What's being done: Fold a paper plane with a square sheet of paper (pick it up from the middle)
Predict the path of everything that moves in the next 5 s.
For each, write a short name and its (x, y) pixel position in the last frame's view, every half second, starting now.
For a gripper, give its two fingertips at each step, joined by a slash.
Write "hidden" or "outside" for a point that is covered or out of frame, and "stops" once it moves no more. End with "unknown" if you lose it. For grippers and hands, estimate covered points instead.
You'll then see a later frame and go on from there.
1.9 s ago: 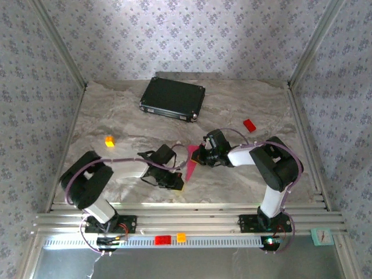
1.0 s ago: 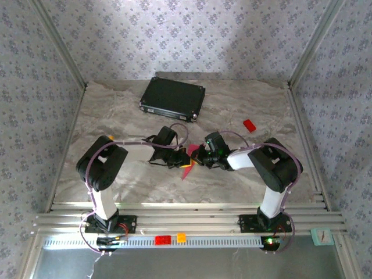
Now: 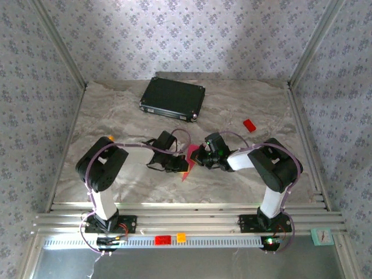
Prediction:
robot's left gripper: (188, 171)/(188, 171) (179, 181)/(179, 181) (189, 163)/(189, 163) (188, 167)/(188, 167) (187, 169)/(187, 169) (187, 169)/(187, 169) (187, 170)/(187, 170) (187, 169)/(187, 169) (185, 171)/(185, 171) (197, 164)/(197, 164) (189, 174)/(190, 174)
robot's right gripper: (192, 158)/(192, 158) (191, 158)/(192, 158) (191, 158)/(192, 158) (192, 158)/(192, 158) (199, 151)/(199, 151) (197, 157)/(198, 157) (209, 150)/(210, 150) (200, 148)/(201, 149) (201, 155)/(202, 155) stops

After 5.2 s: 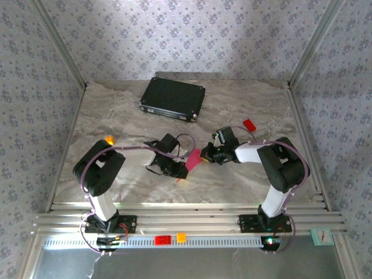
robot's left gripper: (185, 178)/(186, 178) (178, 185)/(178, 185) (184, 171)/(185, 172) (194, 167)/(194, 167) (194, 168)/(194, 168) (194, 168)/(194, 168) (191, 159)/(193, 159) (184, 150)/(188, 149) (187, 153)/(190, 151) (190, 155)/(193, 154) (193, 159)/(197, 158)
robot's right gripper: (201, 156)/(201, 157) (202, 156)/(202, 156) (202, 156)/(203, 156) (203, 155)/(204, 155) (202, 154)/(202, 154) (213, 150)/(214, 151) (210, 148)/(212, 150) (206, 158)/(209, 160) (203, 161)/(206, 162) (204, 164)/(205, 165) (204, 165)/(205, 166)

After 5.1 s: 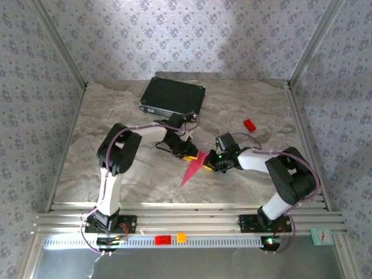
pink folded paper plane: (195, 164) (196, 164) (193, 163) (189, 161) (185, 159) stops
robot's left gripper: (194, 159)/(197, 158) (194, 156)/(196, 156) (191, 153)/(191, 153) (184, 149)/(184, 149) (182, 149)/(184, 149) (174, 154)/(181, 154) (176, 163)/(183, 163) (176, 164)/(183, 164) (177, 163)/(183, 164) stops
robot's right gripper: (204, 165)/(205, 166) (204, 164)/(205, 165) (202, 159)/(206, 163) (187, 153)/(193, 157) (187, 157)/(190, 159) stops

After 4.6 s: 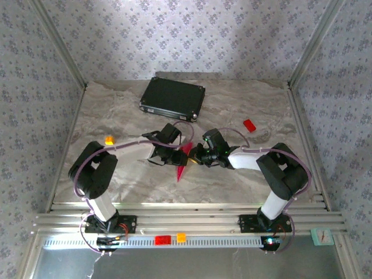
pink folded paper plane: (183, 159) (183, 159) (183, 160) (180, 158) (176, 156) (174, 157) stops
robot's left gripper: (180, 162)/(185, 163) (180, 163)/(183, 163) (181, 165)/(184, 166) (178, 162)/(178, 162) (172, 161)/(173, 161) (170, 162)/(173, 162) (167, 162)/(174, 163) (167, 163)/(175, 163) (162, 159)/(174, 157) (111, 139)/(130, 133) (98, 139)/(116, 134)
robot's right gripper: (189, 156)/(190, 157) (189, 156)/(190, 157) (189, 156)/(190, 157) (195, 154)/(200, 158) (205, 157)/(211, 162) (206, 157)/(211, 162) (206, 157)/(212, 162) (212, 154)/(218, 160) (241, 142)/(250, 148) (257, 143)/(273, 146) (249, 135)/(267, 136)

